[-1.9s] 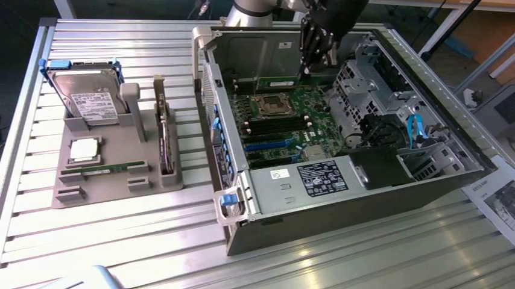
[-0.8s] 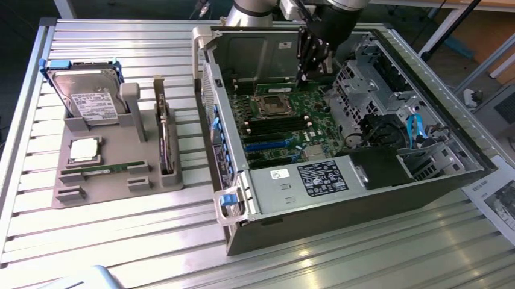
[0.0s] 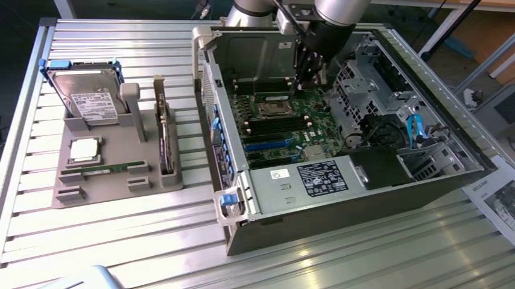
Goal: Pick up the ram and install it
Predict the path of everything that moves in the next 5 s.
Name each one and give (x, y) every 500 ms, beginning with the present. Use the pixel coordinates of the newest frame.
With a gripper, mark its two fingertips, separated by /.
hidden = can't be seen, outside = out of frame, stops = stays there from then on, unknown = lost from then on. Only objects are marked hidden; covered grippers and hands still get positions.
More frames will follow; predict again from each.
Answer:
green RAM stick: (283, 96) (282, 100) (282, 101) (282, 102) (283, 105) (284, 106) stops
black robot gripper: (297, 95)/(296, 92) (295, 98)/(294, 95) (295, 99)/(294, 96) (295, 101)/(294, 98) (297, 103)/(296, 100) (297, 105)/(297, 102) stops

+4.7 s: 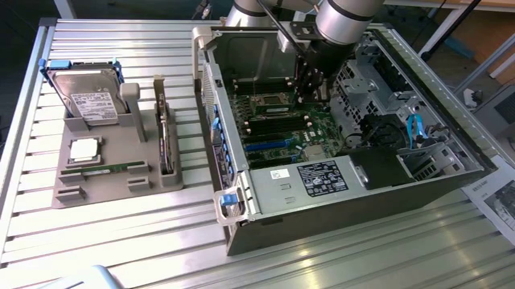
green RAM stick: (284, 108) (284, 109) (284, 110) (284, 111) (283, 113) (283, 115) (283, 116) (282, 118) stops
black robot gripper: (298, 107)/(297, 104) (298, 108)/(297, 104) (298, 109)/(298, 105) (298, 110)/(297, 107) (297, 111)/(297, 108) (297, 113)/(296, 110) (296, 115)/(296, 111) (296, 116)/(295, 113) stops

